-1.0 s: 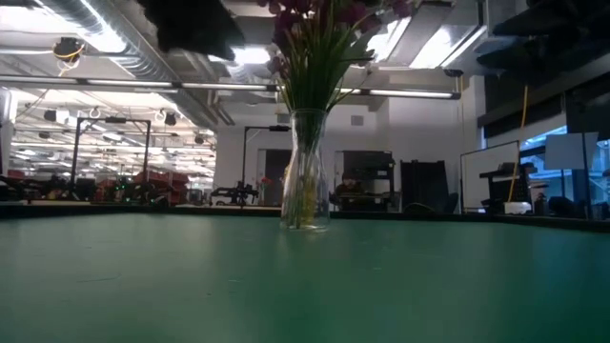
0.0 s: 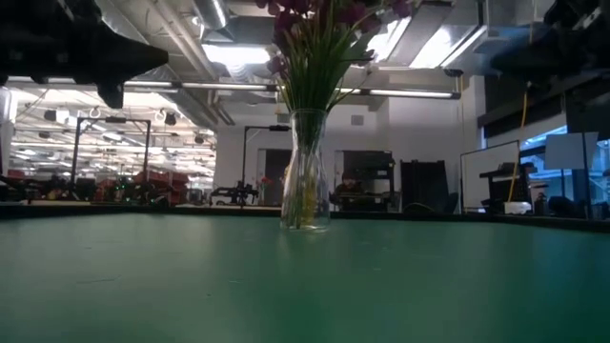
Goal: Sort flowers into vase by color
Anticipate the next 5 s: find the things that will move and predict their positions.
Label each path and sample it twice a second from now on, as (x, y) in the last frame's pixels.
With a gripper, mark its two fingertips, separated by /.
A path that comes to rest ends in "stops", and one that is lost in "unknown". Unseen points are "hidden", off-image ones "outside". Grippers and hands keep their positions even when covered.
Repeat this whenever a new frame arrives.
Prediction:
robot's left gripper: (168, 54)/(168, 54) (161, 43)/(161, 43) (150, 49)/(150, 49) (150, 68)/(150, 68) stops
robot's right gripper: (493, 63)/(493, 63) (519, 7)/(519, 7) (492, 25)/(492, 25) (482, 61)/(482, 61) (471, 102)/(470, 103) stops

